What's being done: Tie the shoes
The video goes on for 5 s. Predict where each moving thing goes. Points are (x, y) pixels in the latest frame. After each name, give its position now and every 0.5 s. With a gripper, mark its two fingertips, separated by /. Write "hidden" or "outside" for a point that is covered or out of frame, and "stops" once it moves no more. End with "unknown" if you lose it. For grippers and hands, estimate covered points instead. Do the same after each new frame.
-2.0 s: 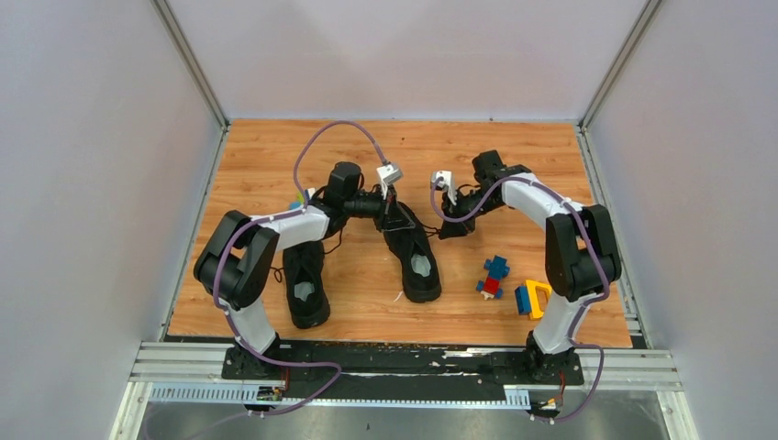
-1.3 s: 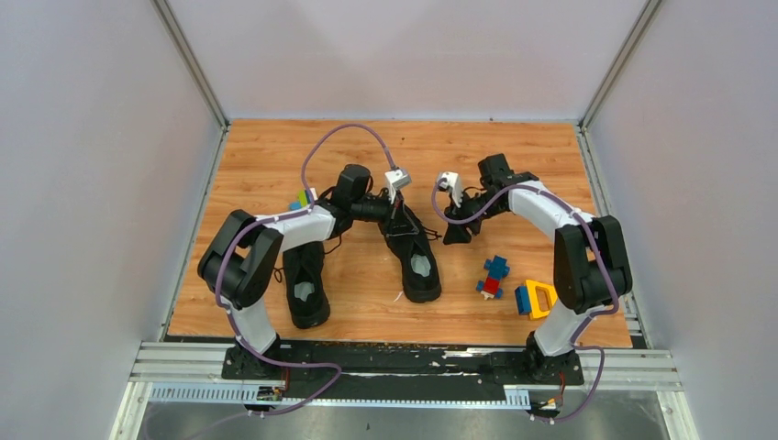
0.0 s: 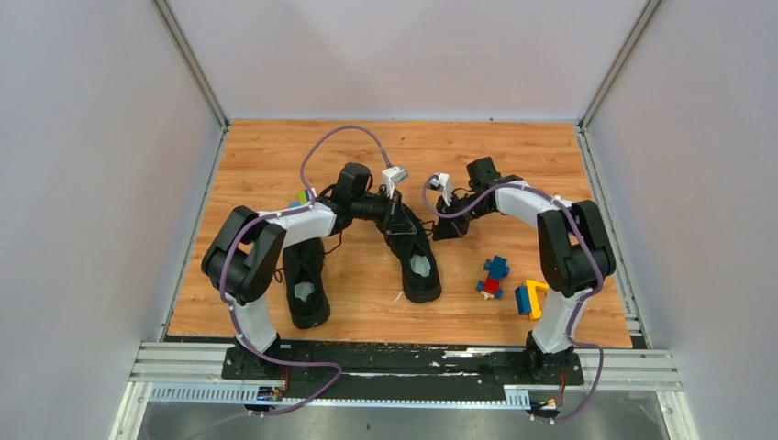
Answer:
robot's left gripper: (416, 230)/(416, 230) (408, 222)/(411, 224) (388, 203)/(399, 207) (399, 211)/(413, 214) (399, 224)/(407, 225) (398, 221)/(407, 222) (407, 211)/(415, 212) (408, 213)/(408, 213) (345, 216)/(345, 216) (332, 231)/(332, 231) (339, 193)/(339, 193)
robot's right gripper: (434, 238)/(434, 238) (450, 244)/(450, 244) (455, 239)/(455, 239) (456, 234)/(456, 233) (453, 231)/(453, 230) (453, 233)/(454, 232) (454, 234)/(454, 233) (455, 234)/(456, 233) (484, 224)/(484, 224) (535, 220)/(535, 219) (557, 232)/(558, 232)

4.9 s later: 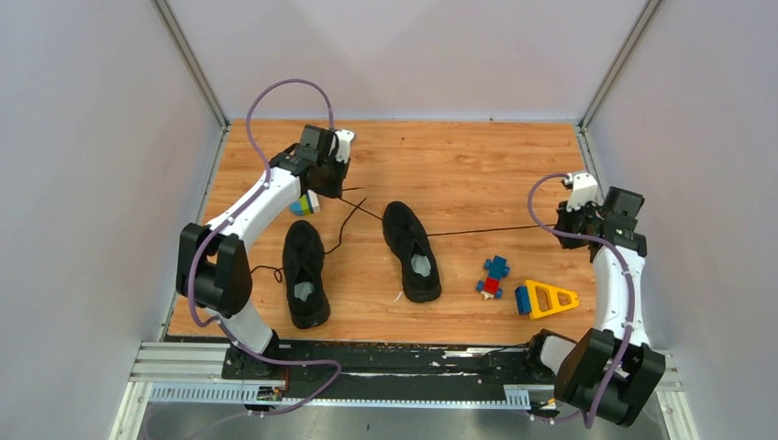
black lace-up shoe: (412, 252) (412, 252) (412, 252) (412, 252) (417, 249) (429, 249) stops
robot's left gripper: (340, 192)/(340, 192) (315, 212)/(315, 212) (314, 225)/(314, 225) (362, 238)/(362, 238) (397, 244)/(397, 244) (396, 220)/(396, 220) (321, 205)/(321, 205) (312, 217)/(312, 217) (367, 200)/(367, 200) (396, 184)/(396, 184) (390, 204)/(390, 204)
robot's right gripper: (553, 231)/(553, 231) (565, 237)/(565, 237) (555, 235)/(555, 235) (511, 215)/(511, 215) (461, 237)/(461, 237) (498, 222)/(498, 222) (569, 221)/(569, 221) (578, 229)/(579, 230) (532, 213)/(533, 213) (498, 210)/(510, 199) (402, 241)/(403, 226)

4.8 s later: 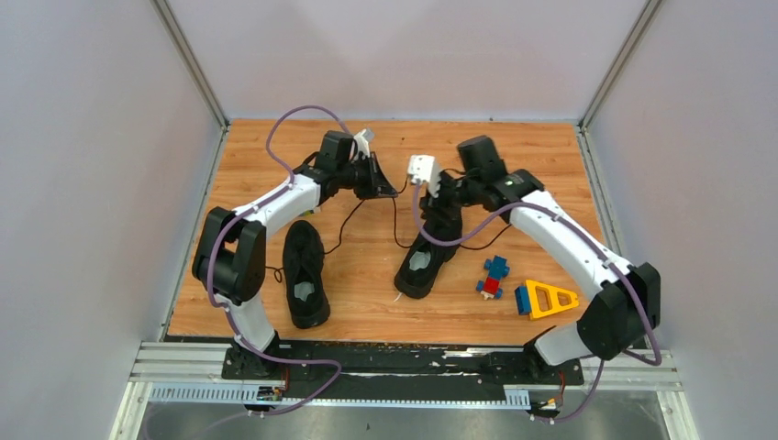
robot's left gripper: (397, 193)/(397, 193) (385, 200)/(385, 200) (384, 201)/(384, 201) (378, 204)/(381, 200) (372, 197)/(373, 197) (382, 228)/(385, 235) (397, 248)/(398, 255) (400, 253)/(400, 253) (406, 210)/(406, 210) (423, 208)/(423, 208) (425, 211)/(425, 211)
robot's right gripper: (423, 216)/(427, 201) (402, 261)/(400, 246) (400, 261)/(399, 250) (396, 250)/(396, 250) (407, 223)/(408, 220) (425, 208)/(427, 203) (435, 203)/(438, 198) (438, 202)/(440, 197) (433, 206)/(436, 202) (427, 213)/(431, 209) (423, 212)/(426, 210)

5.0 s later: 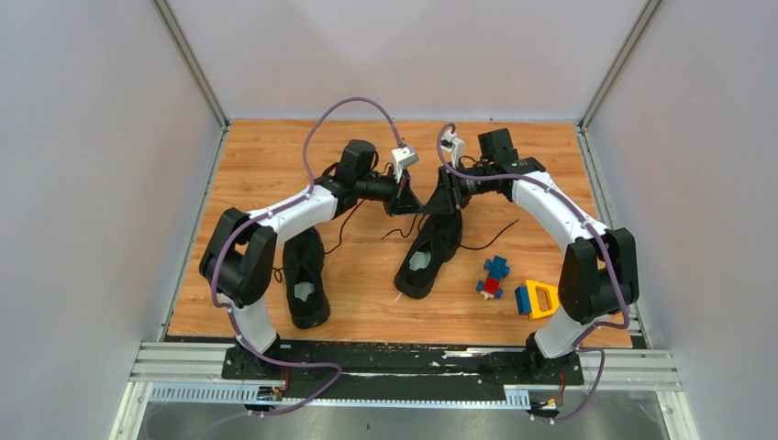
robot's left gripper: (426, 211)/(426, 211) (428, 214)/(428, 214) (428, 214)/(428, 214) (423, 213)/(426, 220) (427, 213)/(432, 221) (431, 226)/(434, 231) (431, 229)/(432, 231) (433, 228)/(433, 229) (433, 228)/(434, 230) (428, 221)/(431, 230) (420, 214)/(422, 220)
robot's right gripper: (423, 212)/(427, 209) (425, 208)/(428, 205) (425, 208)/(425, 208) (426, 194)/(426, 194) (428, 189)/(428, 189) (432, 187)/(432, 187) (434, 189)/(435, 189) (435, 206)/(440, 204) (438, 208)/(438, 208) (436, 186)/(436, 186) (436, 189)/(436, 188)

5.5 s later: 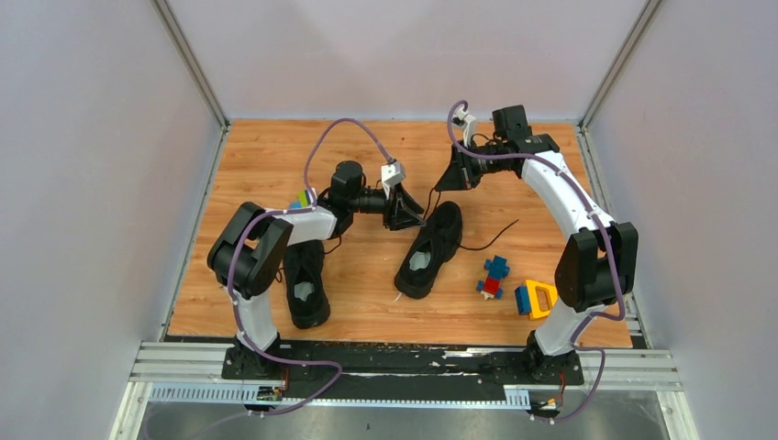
robot's left gripper: (424, 212)/(426, 223) (430, 201)/(431, 213) (428, 221)/(426, 231) (432, 229)/(432, 238) (434, 226)/(436, 234) (436, 216)/(437, 225) (439, 222)/(439, 223) (434, 219)/(434, 220) stops
robot's right gripper: (436, 188)/(437, 188) (436, 189)/(436, 189) (436, 189)/(436, 189) (436, 189)/(436, 189) (436, 189)/(436, 189) (436, 189)/(436, 188) (436, 188)/(436, 188) (439, 187)/(440, 186) (440, 186)/(440, 186) (440, 187)/(440, 187) (505, 214)/(517, 217)

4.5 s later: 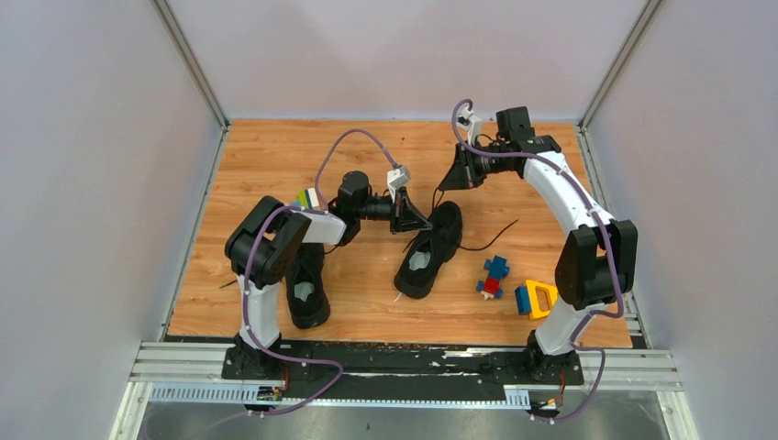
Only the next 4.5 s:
robot's right gripper: (440, 188)/(441, 187) (507, 216)/(519, 220) (516, 219)/(525, 224) (509, 215)/(517, 220) (514, 219)/(516, 220) (505, 188)/(506, 189) (436, 166)/(436, 166) (418, 196)/(418, 195) (412, 241)/(412, 240) (419, 270)/(419, 269)

